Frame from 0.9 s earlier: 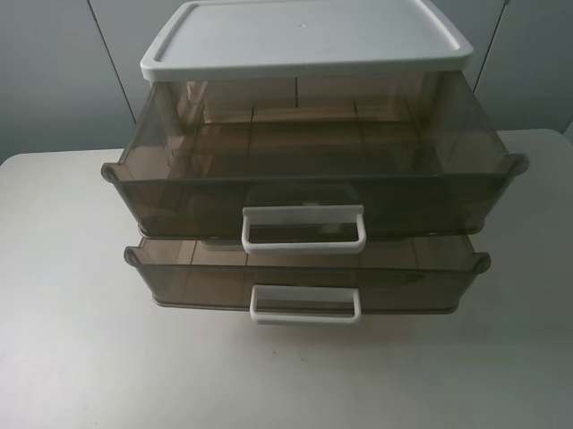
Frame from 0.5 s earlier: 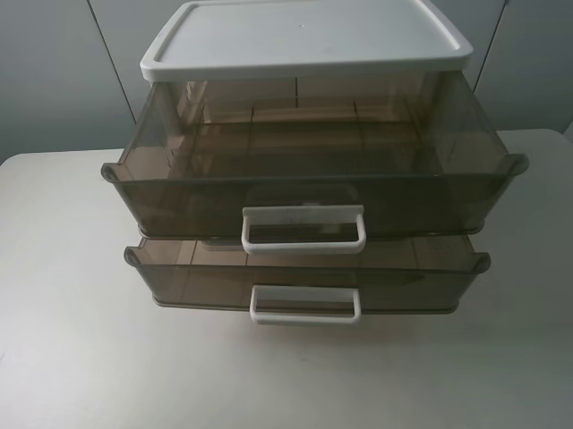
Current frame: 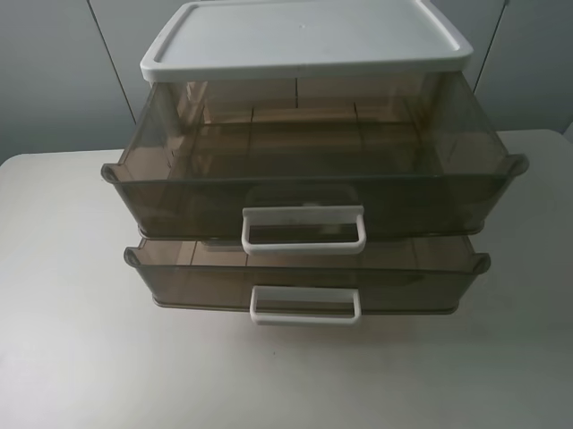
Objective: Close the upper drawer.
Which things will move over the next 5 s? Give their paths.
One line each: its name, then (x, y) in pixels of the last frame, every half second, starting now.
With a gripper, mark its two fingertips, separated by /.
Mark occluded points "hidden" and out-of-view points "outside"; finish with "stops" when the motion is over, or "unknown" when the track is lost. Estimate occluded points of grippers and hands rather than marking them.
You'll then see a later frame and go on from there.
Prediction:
translucent brown drawer with white handle: (310, 150) (310, 150) (310, 150) (310, 150) (310, 150) (310, 150) (310, 134) (306, 102) (304, 88) (304, 84) (304, 80)
black robot gripper: outside outside (279, 116)/(297, 133) (263, 237)/(294, 253) (234, 359)/(267, 372) (229, 386)/(257, 396) (251, 359)/(278, 367) (267, 294)/(291, 299) (282, 239)/(303, 245) (313, 173)/(330, 181) (397, 95)/(410, 105)

